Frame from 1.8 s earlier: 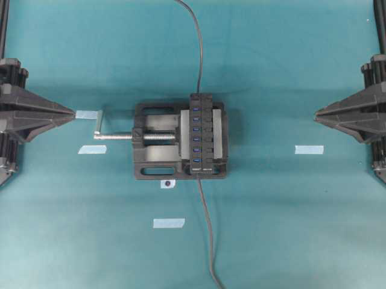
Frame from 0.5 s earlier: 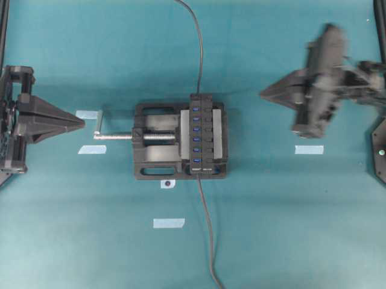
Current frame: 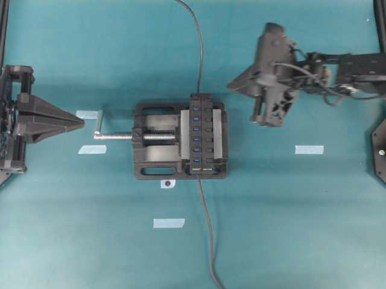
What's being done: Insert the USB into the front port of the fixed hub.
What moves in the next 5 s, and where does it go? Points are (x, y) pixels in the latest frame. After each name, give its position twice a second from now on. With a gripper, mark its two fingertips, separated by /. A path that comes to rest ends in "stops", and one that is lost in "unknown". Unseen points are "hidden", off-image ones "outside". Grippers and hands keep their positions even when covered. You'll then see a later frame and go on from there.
black USB cable plug: (197, 98) (197, 98) (197, 98) (197, 98) (197, 98) (196, 98) (195, 97) (195, 95) (195, 96) (195, 111) (196, 127)
robot's left gripper: (71, 113)/(71, 115) (66, 112)/(66, 113) (62, 115)/(62, 117) (61, 115)/(61, 116) (61, 115)/(61, 116) (60, 114)/(60, 116) (59, 113)/(59, 115) (59, 113)/(59, 115) (57, 113)/(57, 114) stops
robot's right gripper: (228, 84)/(228, 84) (212, 84)/(212, 84) (207, 83)/(207, 82) (204, 105)/(211, 70) (192, 107)/(199, 71) (191, 108)/(198, 74) (191, 99)/(193, 86) (189, 94)/(191, 88) (192, 96)/(193, 90) (190, 110)/(191, 104) (188, 136)/(189, 130)

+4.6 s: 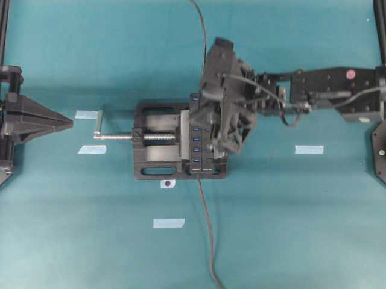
black USB cable plug: (195, 116) (196, 131) (197, 146) (196, 155) (195, 156) (194, 156) (194, 156) (193, 158) (193, 160) stops
robot's right gripper: (189, 117)/(190, 111) (188, 143)/(189, 136) (193, 152)/(194, 146) (193, 154)/(194, 148) (191, 156)/(192, 150) (188, 155)/(189, 149) (191, 153)/(191, 147) (190, 154)/(191, 148) (190, 159)/(191, 153) (191, 163)/(192, 157) (191, 163)/(192, 157)

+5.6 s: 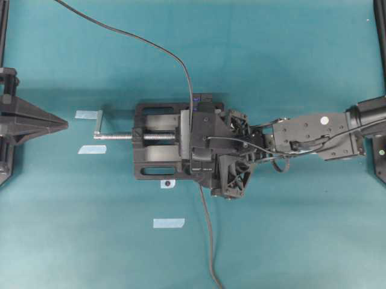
robot's right gripper: (195, 180)/(198, 144) (193, 165)/(198, 132) (192, 156)/(195, 138) (193, 152)/(194, 149) (193, 157)/(194, 154) (197, 159)/(197, 156) (194, 161)/(195, 158) (195, 162)/(196, 159) stops

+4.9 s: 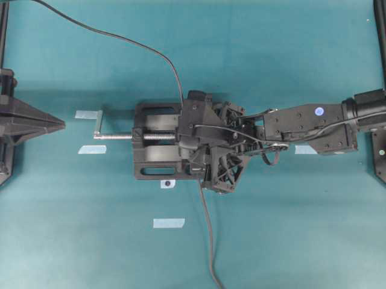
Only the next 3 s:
robot's right gripper: (197, 163)/(198, 159) (202, 182)/(206, 152) (208, 174)/(213, 140) (209, 173)/(213, 138) (226, 158)/(231, 122) (235, 160)/(239, 125) (244, 159)/(248, 123)

